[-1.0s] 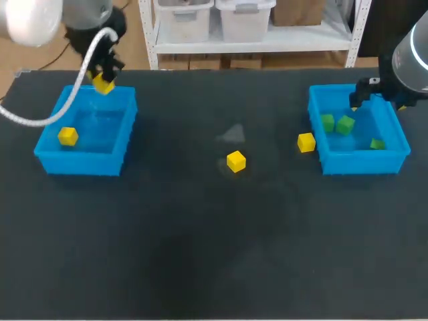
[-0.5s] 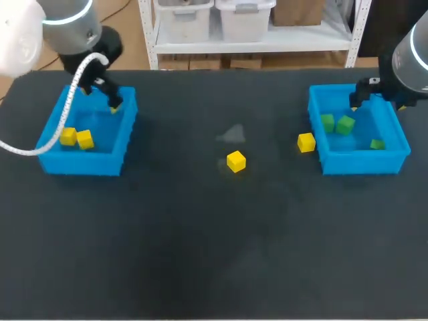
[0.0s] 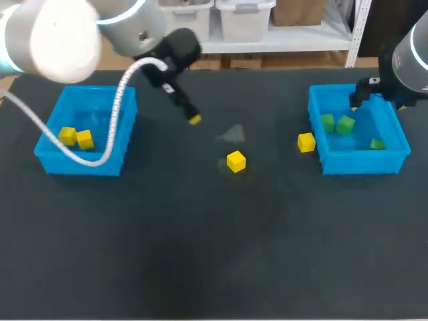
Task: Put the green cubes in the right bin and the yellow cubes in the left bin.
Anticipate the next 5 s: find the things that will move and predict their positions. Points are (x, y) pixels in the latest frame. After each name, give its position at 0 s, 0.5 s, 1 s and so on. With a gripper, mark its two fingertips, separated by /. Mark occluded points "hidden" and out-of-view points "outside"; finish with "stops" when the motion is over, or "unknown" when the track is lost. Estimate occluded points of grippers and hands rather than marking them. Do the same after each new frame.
yellow cube: (236, 162) (236, 162) (236, 162) (236, 162) (236, 161) (188, 119) (135, 104) (100, 124) (100, 132) stops
left gripper: (195, 120)/(164, 92) (231, 148)/(211, 118) (241, 165)/(224, 135) (244, 179)/(227, 148) (241, 169)/(229, 152) (194, 127)/(180, 114) (144, 109)/(127, 99) (131, 117)/(106, 103) (183, 119)/(154, 97) (229, 144)/(218, 115) (265, 156)/(256, 126)

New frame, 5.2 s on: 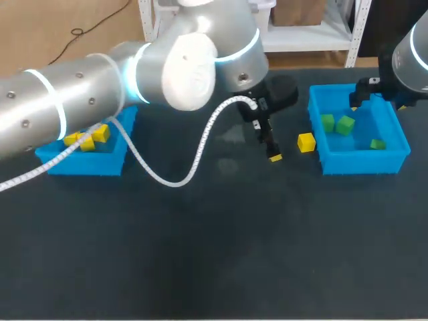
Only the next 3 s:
yellow cube: (306, 142) (306, 142) (306, 142) (306, 142) (296, 136) (244, 103) (193, 69)
left gripper: (276, 158)/(265, 128) (286, 155)/(276, 126) (300, 155)/(291, 125) (307, 153)/(298, 126) (299, 145)/(291, 126) (249, 111)/(239, 95) (198, 77)/(187, 64)

